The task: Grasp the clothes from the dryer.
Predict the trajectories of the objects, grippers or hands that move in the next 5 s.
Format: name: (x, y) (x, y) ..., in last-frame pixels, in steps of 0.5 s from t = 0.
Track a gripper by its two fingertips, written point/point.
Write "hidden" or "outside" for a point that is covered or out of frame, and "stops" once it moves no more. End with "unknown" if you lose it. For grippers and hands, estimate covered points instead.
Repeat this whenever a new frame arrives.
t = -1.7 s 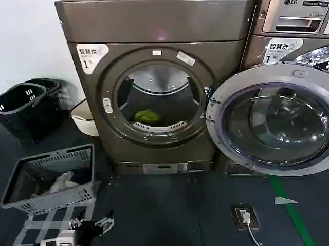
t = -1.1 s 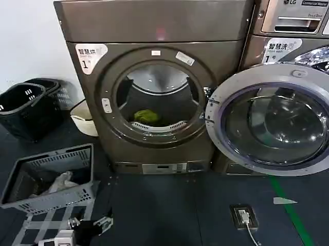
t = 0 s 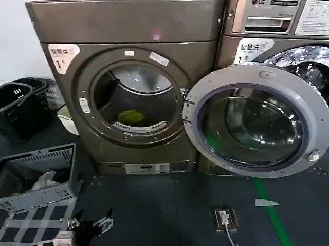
yellow-green garment: (132, 117) (127, 117) (123, 118) (124, 122) (123, 128) (120, 134) (117, 140) stops
robot's left gripper: (86, 208)/(108, 207) (87, 208)/(108, 207) (87, 207)/(109, 206) (88, 207)/(109, 206) (88, 207)/(110, 207) (88, 207)/(110, 207) (88, 207)/(110, 207) (91, 202)/(112, 203) (97, 188)/(117, 189) (104, 164)/(123, 166) (114, 144)/(131, 145)

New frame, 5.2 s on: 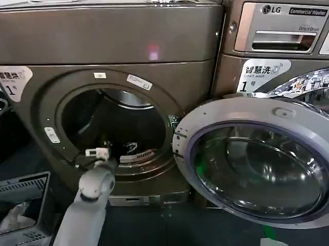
robot's left gripper: (118, 135)/(134, 136) (123, 121)/(138, 122) (127, 109)/(142, 110) (131, 105)/(145, 107) (141, 111)/(152, 118) (141, 121)/(147, 133) (134, 130)/(133, 143) (123, 132)/(120, 145) (117, 140)/(114, 148) (116, 148)/(116, 149) (117, 148)/(117, 148)

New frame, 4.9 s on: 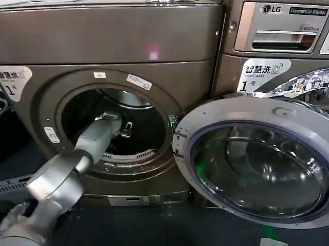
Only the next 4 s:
yellow-green garment: (118, 142) (129, 142) (138, 138) (145, 133) (146, 123) (142, 112) (133, 113) (131, 117) (132, 118)
robot's left gripper: (116, 148)/(116, 148) (122, 147)/(122, 147) (133, 138)/(133, 138) (140, 129)/(140, 129) (146, 118)/(146, 118) (138, 104)/(138, 104) (126, 110)/(126, 110) (127, 113)/(127, 113) (130, 114)/(130, 114)

